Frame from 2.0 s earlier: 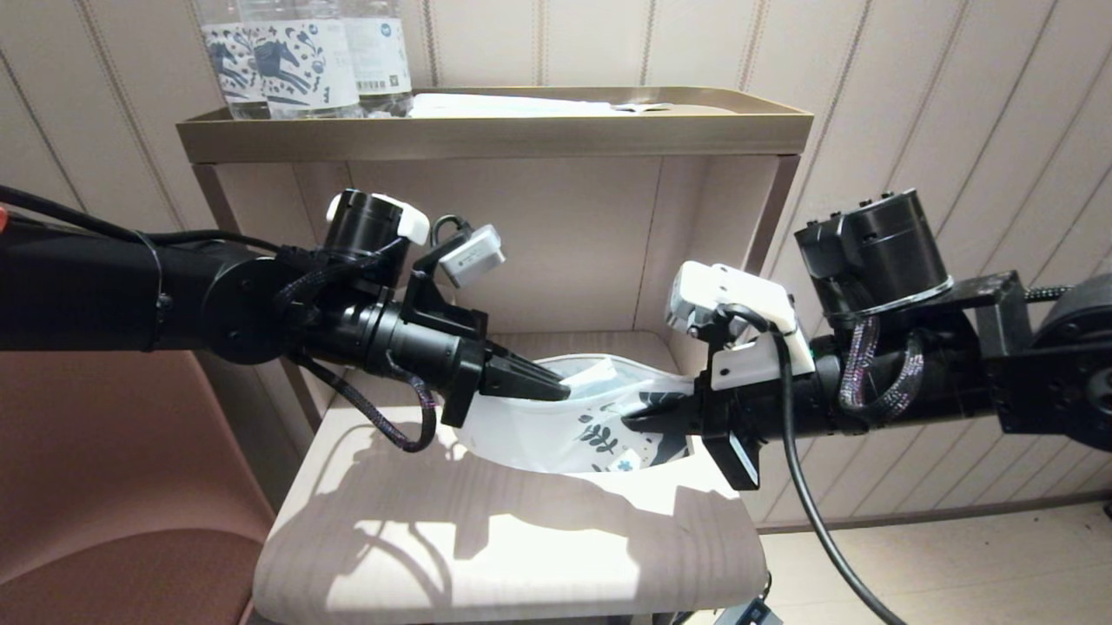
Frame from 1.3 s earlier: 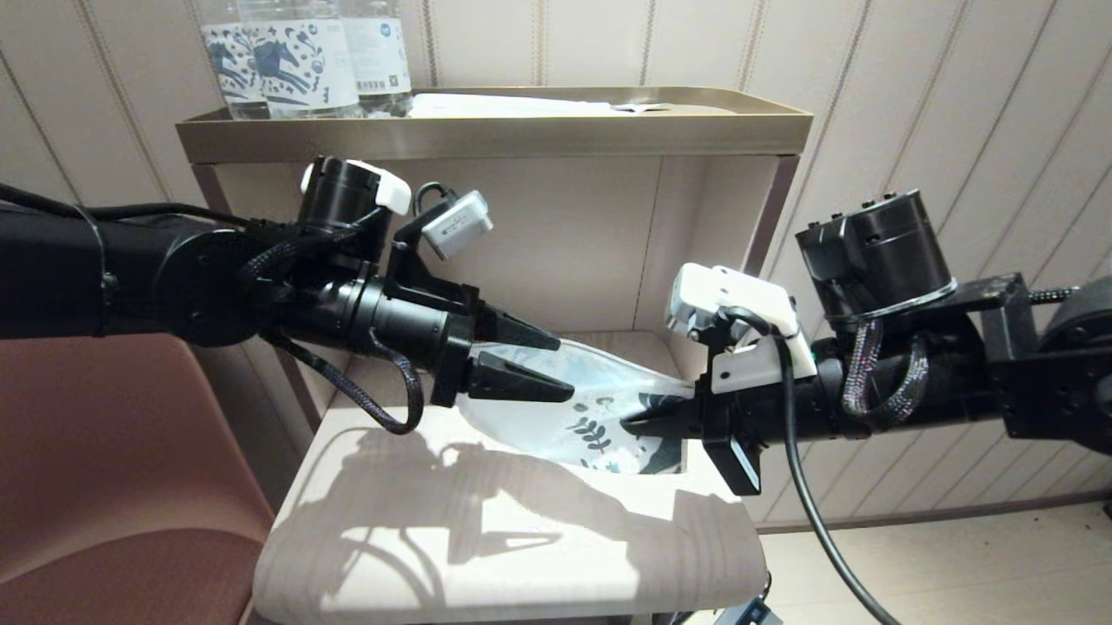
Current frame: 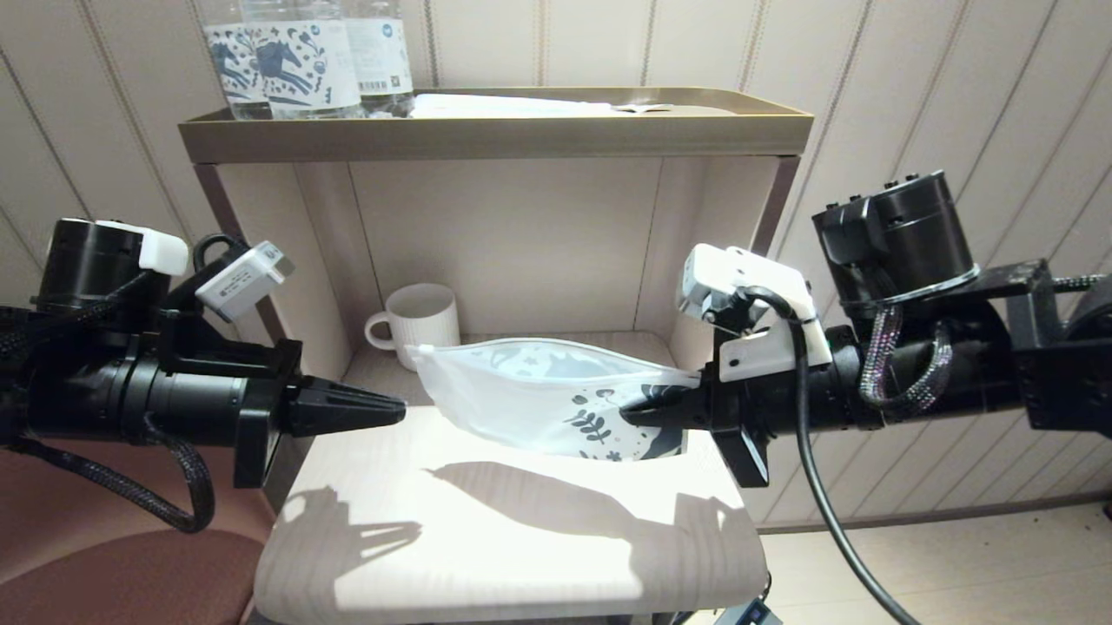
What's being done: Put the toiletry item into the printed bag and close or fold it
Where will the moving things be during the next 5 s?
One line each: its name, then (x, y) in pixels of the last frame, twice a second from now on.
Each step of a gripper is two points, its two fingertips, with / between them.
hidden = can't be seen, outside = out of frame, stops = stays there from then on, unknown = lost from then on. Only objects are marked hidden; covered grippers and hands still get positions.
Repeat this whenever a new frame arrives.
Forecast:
white printed zip bag: (556, 399) (551, 396) (548, 397) (545, 400) (535, 403) (510, 402) (498, 402) (491, 390) (489, 381) (494, 379) (498, 378)
robot's left gripper: (403, 405)/(403, 407) (433, 404)/(433, 405) (441, 393)/(433, 421) (395, 386)/(381, 444) (373, 369)/(359, 431) (409, 371)/(390, 446) (427, 383)/(406, 465) (436, 377)/(414, 465) (438, 373)/(416, 463) (447, 363)/(426, 472) (447, 351)/(426, 460)
robot's right gripper: (625, 419)/(626, 416) (627, 414)/(628, 410) (627, 414)/(628, 410) (631, 411)/(632, 407) (625, 412)/(626, 409) (601, 408)/(602, 404) (585, 397)/(586, 394) (575, 400)/(577, 397) (581, 393)/(582, 391) (585, 390)/(585, 388) (585, 400)/(586, 398)

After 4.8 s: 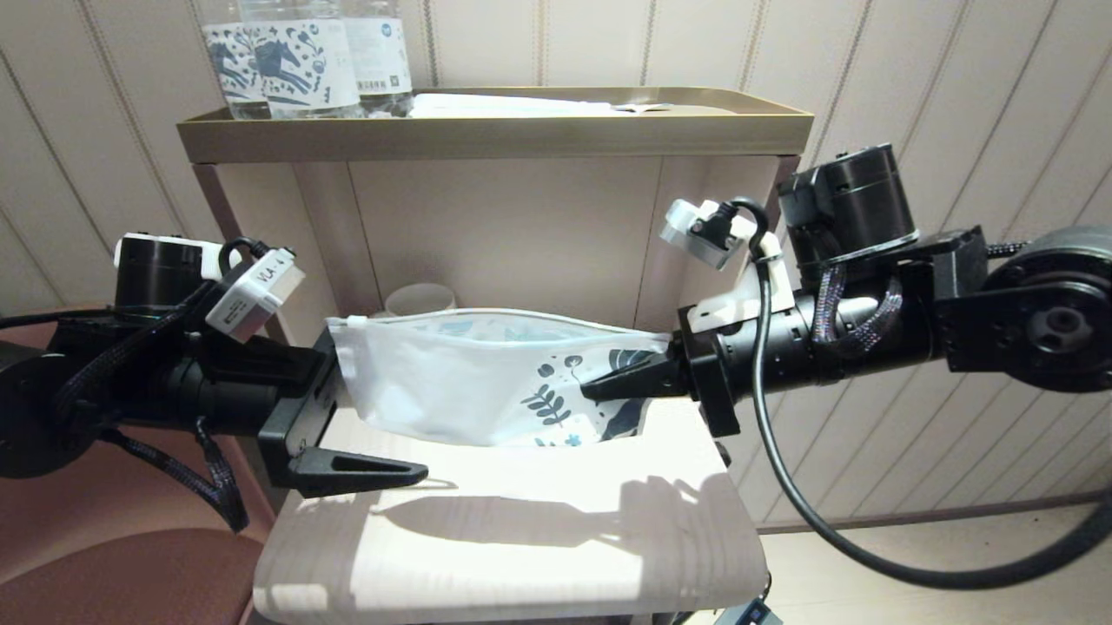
white printed zip bag: (495, 377) (502, 380) (507, 388) (514, 388) (507, 394) (497, 388) (496, 395) (496, 397) (497, 395) (499, 394) (507, 397)
robot's left gripper: (447, 359)/(425, 469) (446, 346)/(426, 453) (446, 325)/(425, 424) (446, 331)/(424, 432) (446, 330)/(423, 431) (444, 334)/(417, 439) (439, 371)/(434, 390) (434, 378)/(434, 380) (428, 378)/(428, 381) (434, 357)/(423, 408) (427, 336)/(411, 412)
robot's right gripper: (585, 395)/(586, 393) (585, 402)/(586, 400) (590, 417)/(591, 414) (590, 420)/(591, 417) (579, 427)/(580, 424) (570, 416)/(570, 413) (566, 416)/(566, 413) (578, 414)/(578, 411) (581, 411)/(582, 408) (581, 411)/(582, 408) (590, 428)/(591, 425)

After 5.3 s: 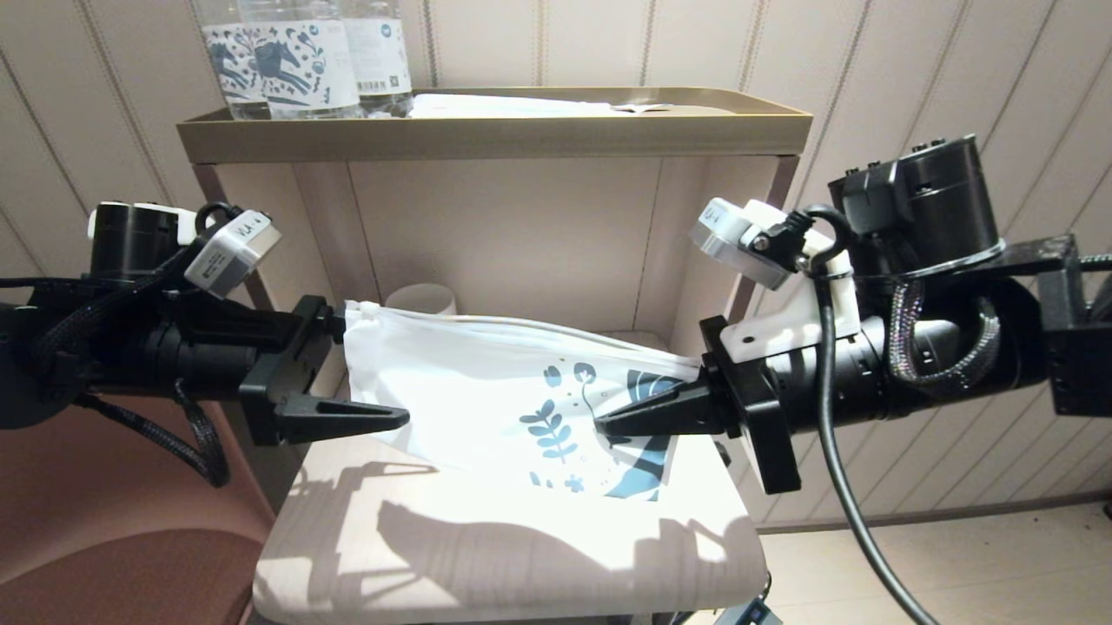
white printed zip bag: (514, 399) (497, 432) (513, 439) (501, 424) (503, 425) (503, 422) (498, 423) (494, 415) (493, 409) stops
robot's left gripper: (422, 331)/(405, 411) (422, 333)/(387, 427) (425, 338)/(386, 438) (455, 352)/(412, 462) (450, 345)/(411, 452) (444, 339)/(416, 438) (442, 330)/(413, 430) (442, 321)/(412, 424) (451, 318)/(420, 421) (452, 323)/(423, 426) (448, 319)/(429, 417)
robot's right gripper: (596, 430)/(596, 427) (592, 473)/(592, 469) (605, 454)/(605, 449) (594, 447)/(594, 442) (597, 450)/(597, 445) (598, 450)/(598, 445) (595, 459)/(595, 454) (593, 463)/(593, 458) (587, 444)/(587, 439) stops

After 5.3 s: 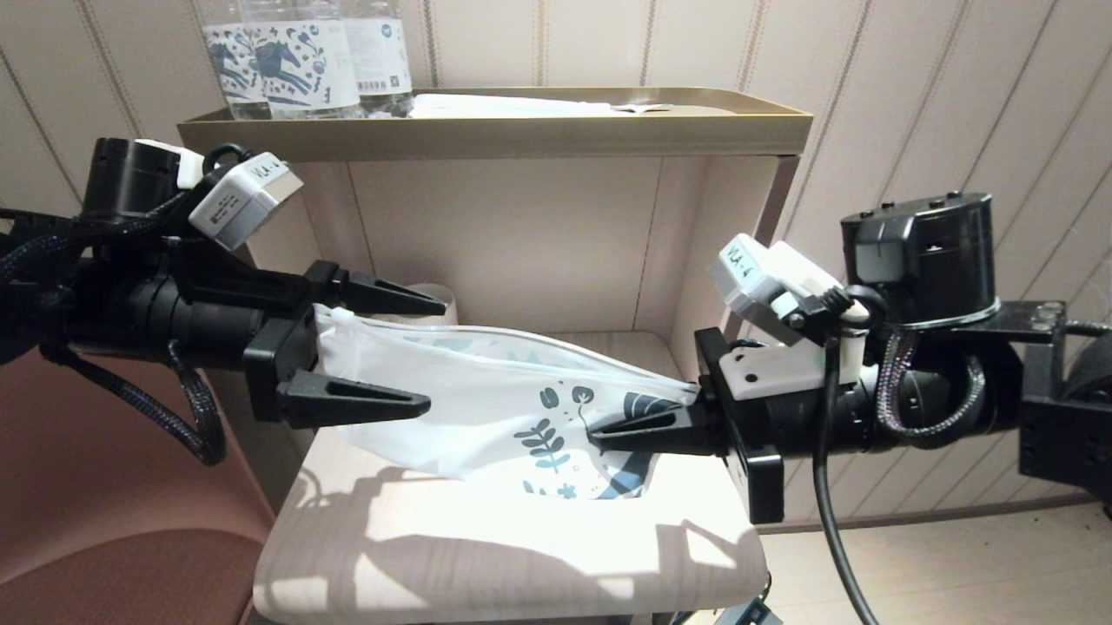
white printed zip bag: (500, 404) (500, 404) (501, 404) (502, 403) (501, 402) (502, 399) (500, 401) (498, 416) (495, 453) (512, 438) (529, 434)
robot's left gripper: (444, 305)/(428, 401) (441, 313)/(421, 416) (444, 304)/(425, 404) (445, 309)/(426, 407) (443, 324)/(431, 382) (436, 355)/(436, 358) (435, 373)/(435, 376) (434, 389)/(433, 392) (438, 424)/(437, 426) (451, 414)/(450, 416) (476, 399)/(475, 400)
robot's right gripper: (589, 442)/(589, 438) (589, 442)/(589, 438) (589, 443)/(589, 438) (590, 442)/(590, 437) (589, 442)/(589, 437) (589, 442)/(589, 437) (586, 431)/(587, 426) (577, 449)/(585, 396) (577, 462)/(591, 372) (550, 409)/(590, 327) (520, 384)/(571, 301)

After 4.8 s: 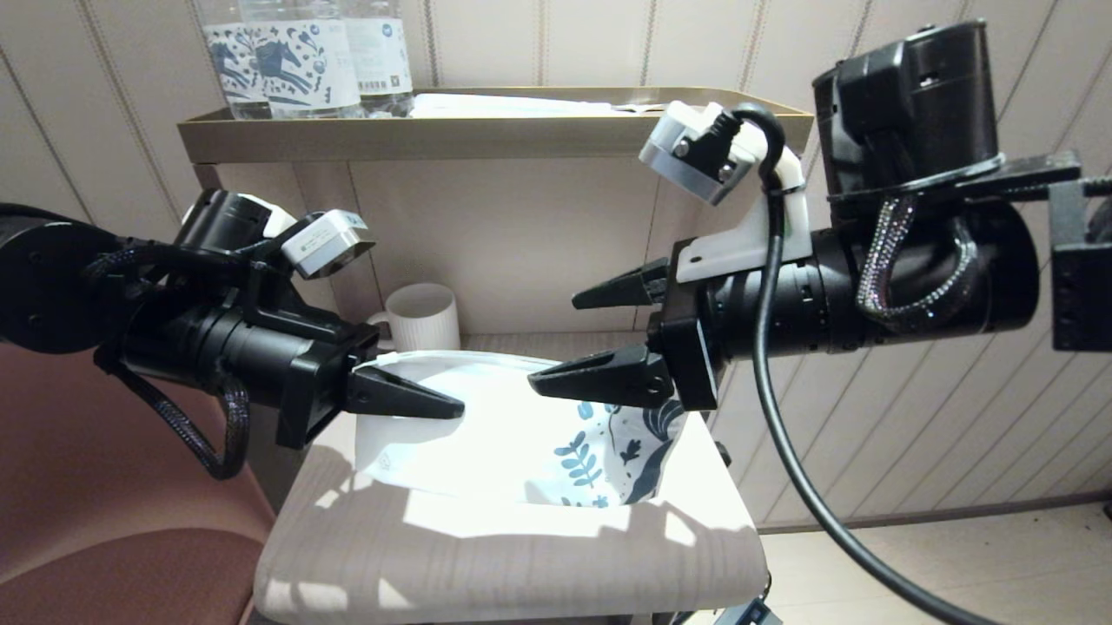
white printed zip bag: (521, 429) (541, 441) (562, 453) (580, 464) (580, 464) (580, 465) (580, 464) (581, 466) (582, 468) (581, 457) (580, 455)
robot's left gripper: (463, 404)/(463, 405) (502, 409)/(501, 410) (522, 428)/(522, 430) stops
robot's right gripper: (527, 390)/(575, 306) (512, 383)/(560, 292) (449, 421)/(502, 317) (426, 431)/(479, 329) (425, 433)/(478, 332) (425, 435)/(478, 334) (446, 412)/(468, 364) (458, 393)/(460, 390) (451, 404)/(462, 381) (451, 390)/(453, 386) (445, 394)/(447, 391)

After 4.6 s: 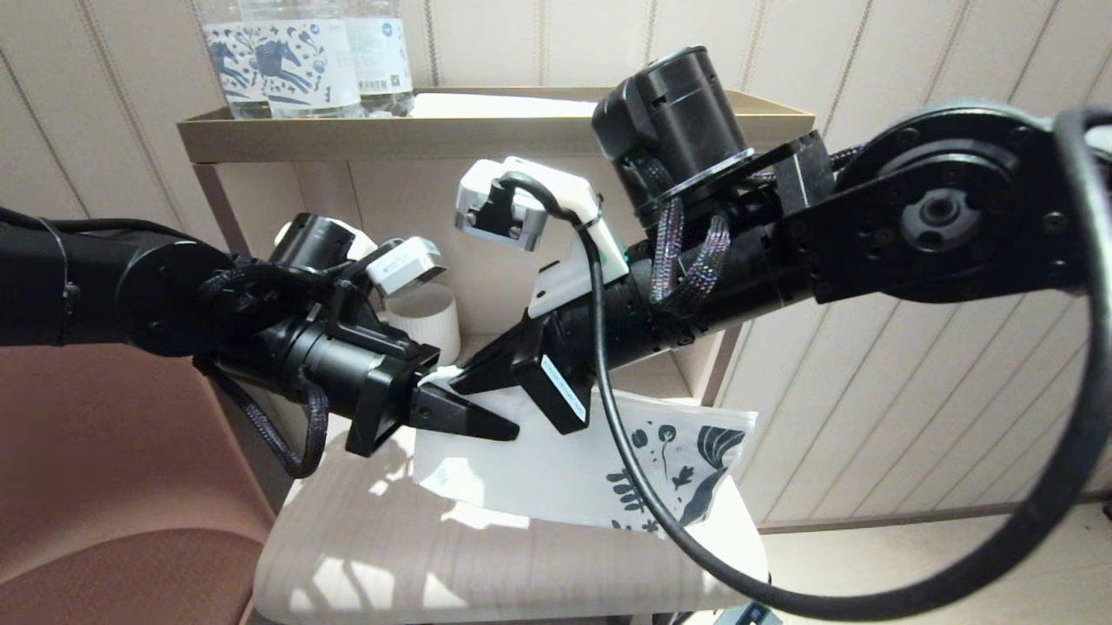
white printed zip bag: (580, 455) (580, 455) (580, 457) (579, 459) (579, 459) (580, 459) (583, 459) (582, 464) (571, 475) (555, 463) (536, 444)
robot's left gripper: (522, 431)/(522, 433) (522, 432)/(522, 433) (523, 432)/(522, 433) (522, 430)/(522, 432) (522, 430)/(522, 431) (522, 429)/(522, 431) (524, 434)/(524, 435) (512, 422)/(512, 423) (510, 419)/(509, 420) (501, 409)/(501, 410) (494, 400)/(494, 401)
robot's right gripper: (447, 390)/(449, 386) (445, 394)/(447, 391) (432, 418)/(456, 368) (413, 434)/(457, 347) (410, 441)/(458, 346) (435, 391)/(437, 386) (443, 392)/(445, 387) (473, 397)/(475, 392) (492, 397)/(494, 393) (525, 387)/(527, 383) (549, 384)/(551, 380)

